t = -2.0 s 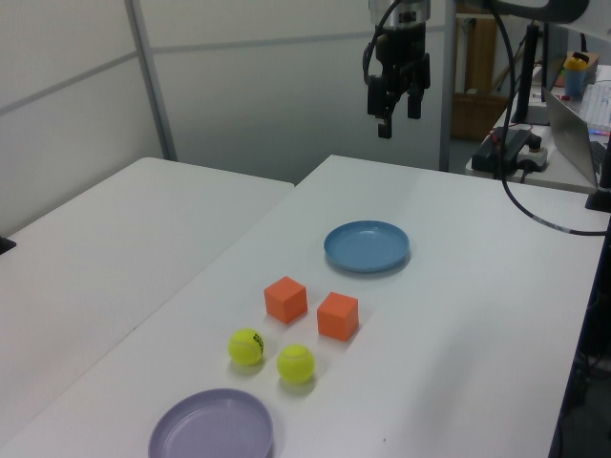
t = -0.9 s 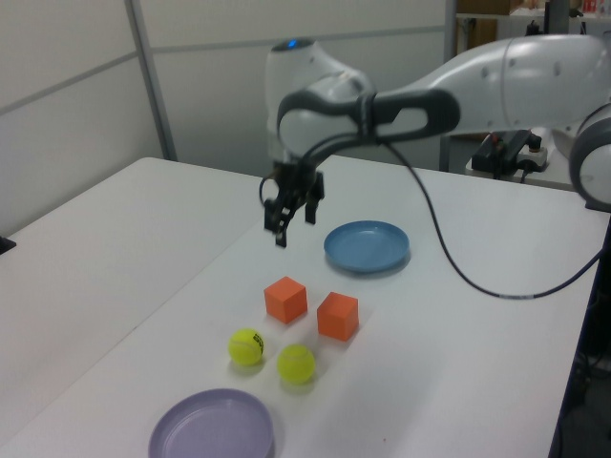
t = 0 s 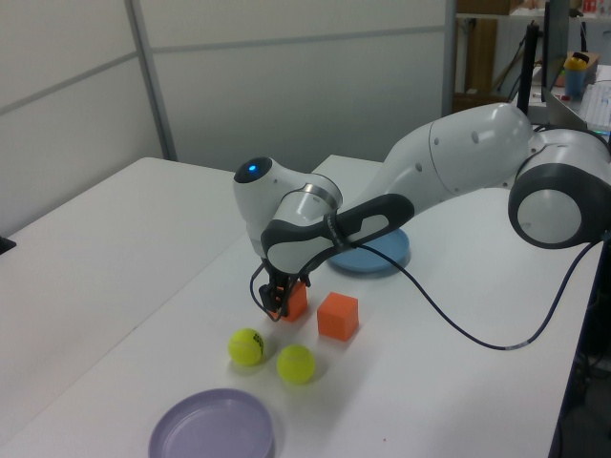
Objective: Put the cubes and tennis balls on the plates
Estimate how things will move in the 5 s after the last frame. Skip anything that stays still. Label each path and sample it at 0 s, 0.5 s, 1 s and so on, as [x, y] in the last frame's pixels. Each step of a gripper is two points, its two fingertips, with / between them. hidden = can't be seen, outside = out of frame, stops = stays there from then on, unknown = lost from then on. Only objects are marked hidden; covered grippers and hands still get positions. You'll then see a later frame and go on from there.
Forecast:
orange cube: [285, 300] [287, 266] [347, 239] [352, 245] stops
orange cube: [338, 316] [338, 316] [338, 316] [338, 316] [338, 316] [339, 315] [354, 286] [376, 245] [387, 245] stops
gripper: [307, 285]/[284, 314] [303, 264]/[286, 283] [362, 234]/[345, 251] [369, 218]/[344, 243] [362, 244]/[343, 277] [355, 297]/[339, 333] [351, 291]/[339, 315] [392, 241]/[379, 261] [393, 229]/[372, 256] [338, 220]/[315, 244] [270, 286]/[248, 319]

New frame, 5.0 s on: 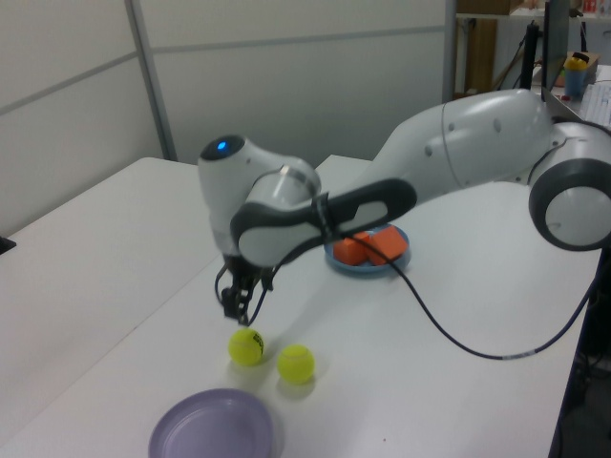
yellow tennis ball with black logo: [246, 347] [246, 347] [234, 348] [200, 372] [213, 426] [220, 456] stops
yellow tennis ball: [296, 364] [296, 364] [296, 364] [296, 364] [296, 364] [296, 364] [293, 364] [276, 363] [246, 372] [242, 405] [243, 409]
gripper: [268, 290]/[246, 323] [258, 320]/[238, 355] [243, 335]/[228, 362] [209, 354]/[191, 383] [216, 347]/[188, 388] [298, 322]/[281, 365] [318, 342]/[305, 385] [289, 351]/[277, 381] [254, 362]/[242, 396] [243, 370]/[225, 418] [270, 223]/[238, 251]

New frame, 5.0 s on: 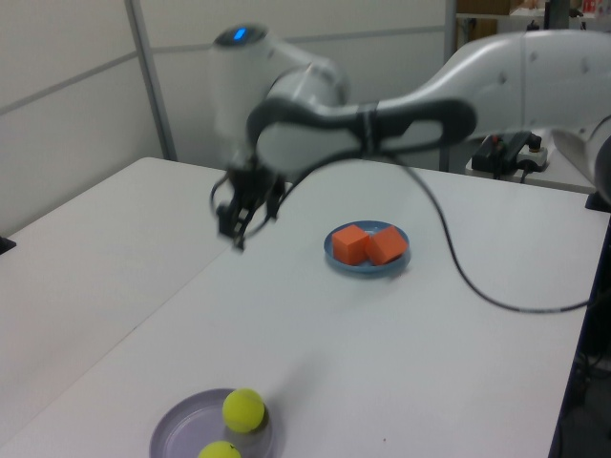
gripper: [270, 223]/[238, 251] [379, 122]/[340, 139] [479, 80]/[434, 94] [495, 73]/[449, 85] [490, 78]/[445, 89] [482, 94]/[441, 108] [457, 103]/[418, 118] [420, 125]/[384, 144] [392, 144]/[359, 164] [389, 145]/[356, 166] [387, 146]/[354, 167]

